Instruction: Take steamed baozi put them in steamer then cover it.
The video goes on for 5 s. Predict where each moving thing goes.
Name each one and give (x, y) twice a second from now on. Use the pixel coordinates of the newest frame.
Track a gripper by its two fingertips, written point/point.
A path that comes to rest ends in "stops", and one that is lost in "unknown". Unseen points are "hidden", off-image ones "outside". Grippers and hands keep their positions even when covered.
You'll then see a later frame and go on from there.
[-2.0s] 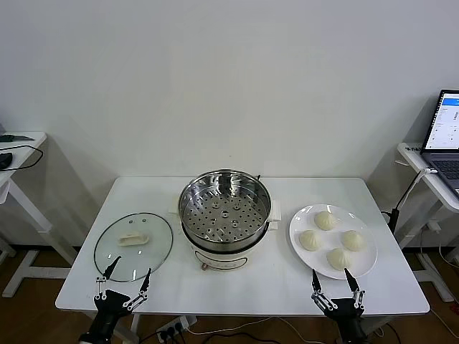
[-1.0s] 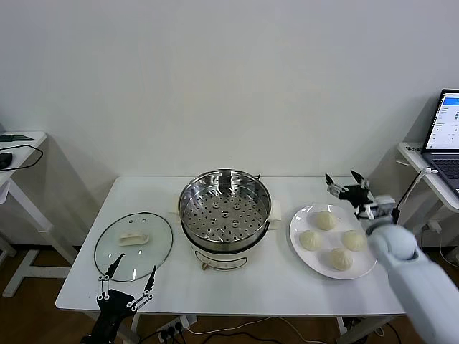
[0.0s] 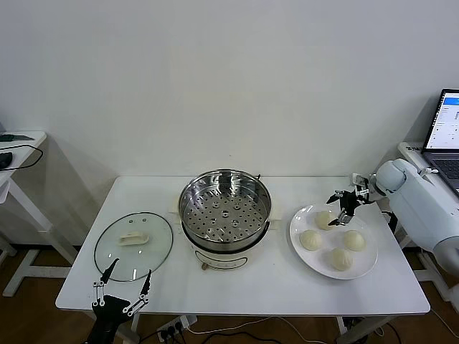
white baozi: (325, 220) (325, 220) (325, 220) (324, 216) (312, 195) (268, 173) (242, 184) (228, 193) (226, 196) stops
robot's left gripper: (116, 260)/(150, 272) (115, 261)/(150, 272) (116, 262)/(151, 273) (116, 261)/(150, 272) (118, 260)/(153, 271) (121, 260)/(156, 271) (121, 260)/(156, 271) (121, 260)/(156, 271) (119, 260)/(154, 270) (122, 260)/(157, 271) (125, 262)/(160, 274)
robot's right gripper: (334, 207)/(335, 228) (333, 210)/(336, 231) (330, 212)/(334, 232) (329, 212)/(334, 228) (304, 178)/(316, 194) (253, 166)/(272, 176) (230, 181)/(249, 187) (223, 192)/(242, 197) (222, 185)/(247, 192) (275, 171)/(294, 191) (310, 211)/(321, 234)

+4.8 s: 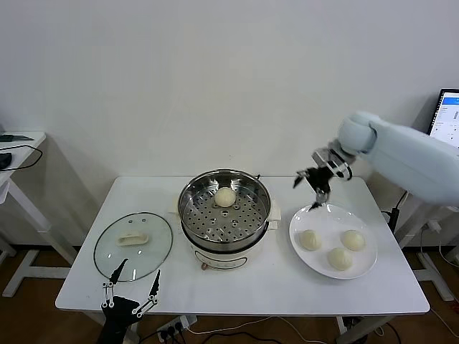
white baozi: (311, 239) (311, 239) (311, 239) (310, 239) (301, 204) (265, 188) (227, 199) (209, 212) (203, 217) stops
robot's right gripper: (304, 196)/(317, 219) (312, 225)/(321, 248) (310, 228)/(317, 251) (310, 231)/(315, 248) (304, 199)/(312, 216) (257, 177)/(267, 193) (220, 195)/(230, 211) (207, 208)/(215, 223) (200, 209)/(209, 227) (213, 192)/(225, 214) (296, 190)/(310, 213)

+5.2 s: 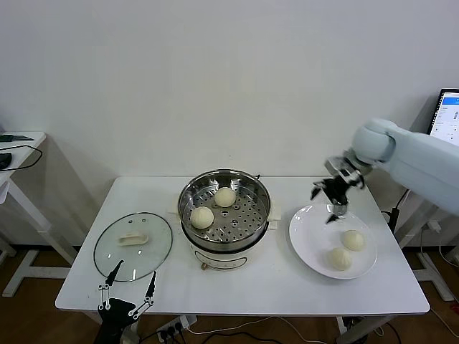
white baozi: (340, 259) (340, 259) (340, 259) (327, 234) (315, 209) (265, 192) (239, 209) (234, 222) (232, 231) stops
robot's left gripper: (121, 262)/(155, 274) (114, 261)/(149, 272) (108, 257)/(143, 267) (106, 256)/(142, 266) (110, 256)/(146, 266) (111, 258)/(147, 268) (109, 258)/(145, 269) (109, 258)/(146, 269) (107, 257)/(144, 268) (109, 257)/(145, 268) (114, 256)/(149, 267)
robot's right gripper: (320, 204)/(335, 228) (343, 237)/(358, 261) (340, 248)/(353, 273) (339, 250)/(349, 269) (315, 205)/(329, 222) (253, 181)/(275, 192) (228, 209)/(252, 211) (226, 226)/(250, 224) (223, 234)/(249, 230) (224, 223)/(252, 222) (279, 181)/(300, 201)

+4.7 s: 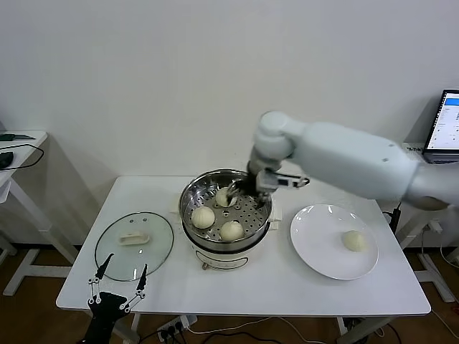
white baozi: (353, 240) (353, 240) (353, 240) (353, 240) (353, 239) (347, 228) (304, 193) (264, 186) (248, 199) (249, 208) (251, 210)
robot's left gripper: (110, 256)/(146, 267) (115, 256)/(150, 267) (113, 258)/(148, 269) (113, 259)/(148, 270) (111, 259)/(146, 270) (109, 258)/(144, 268) (110, 255)/(146, 266) (107, 254)/(143, 264) (100, 250)/(137, 260) (98, 249)/(135, 259) (97, 249)/(134, 258)
robot's right gripper: (235, 203)/(263, 209) (312, 182)/(327, 205) (350, 211)/(359, 235) (355, 225)/(362, 248) (353, 231)/(359, 252) (349, 225)/(355, 242) (304, 181)/(313, 199) (253, 178)/(264, 195) (246, 194)/(257, 210) (248, 201)/(259, 217) (249, 202)/(262, 220)

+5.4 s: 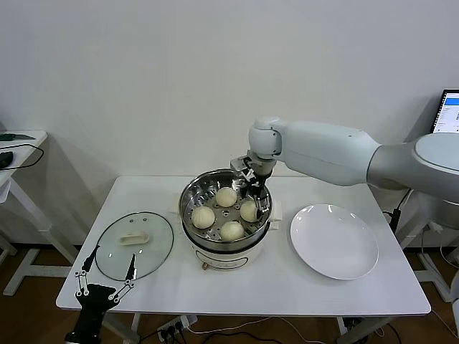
glass lid with white handle: (133, 247) (133, 247) (133, 247) (133, 247) (133, 247) (133, 247) (133, 247) (133, 247) (133, 247) (135, 245) (121, 229)
robot's left gripper: (97, 248)/(134, 257) (97, 241)/(135, 249) (99, 232)/(136, 241) (107, 232)/(133, 245) (122, 234)/(137, 248) (124, 227)/(134, 242) (125, 224)/(133, 239) (129, 221)/(136, 236) (131, 220)/(136, 231) (136, 227)/(137, 229) (128, 221)/(129, 223)
robot's right gripper: (248, 198)/(262, 219) (238, 162)/(244, 188) (288, 113)/(268, 135) (340, 156)/(313, 164) (352, 199)/(323, 201) (348, 216)/(319, 219) (345, 223)/(317, 226) (347, 225)/(319, 227) (348, 225)/(319, 227) (346, 222)/(317, 225) (342, 220)/(312, 223)

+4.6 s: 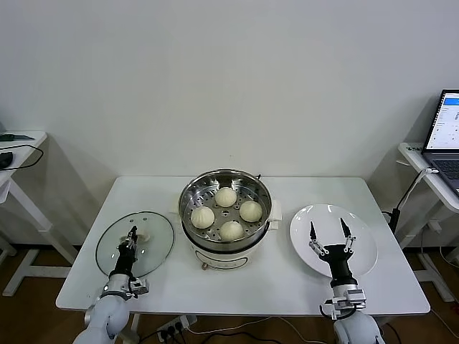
glass lid with white handle: (135, 245) (117, 225) (128, 197) (175, 185) (210, 193) (221, 200) (224, 203) (225, 204) stops
robot's left gripper: (136, 227)/(137, 229) (122, 215)/(123, 218) (109, 175)/(111, 177) (162, 157)/(164, 159) (205, 164)/(207, 167) (218, 173)/(219, 176) (225, 176)/(225, 179) (228, 177)/(228, 180) (230, 179)/(230, 182) (229, 181)/(230, 184) (229, 183)/(229, 185)
robot's right gripper: (345, 221)/(315, 224) (342, 220)/(312, 223) (349, 221)/(319, 223) (357, 223)/(326, 224) (360, 224)/(330, 224) (360, 225)/(330, 225) (362, 226)/(332, 226) stops

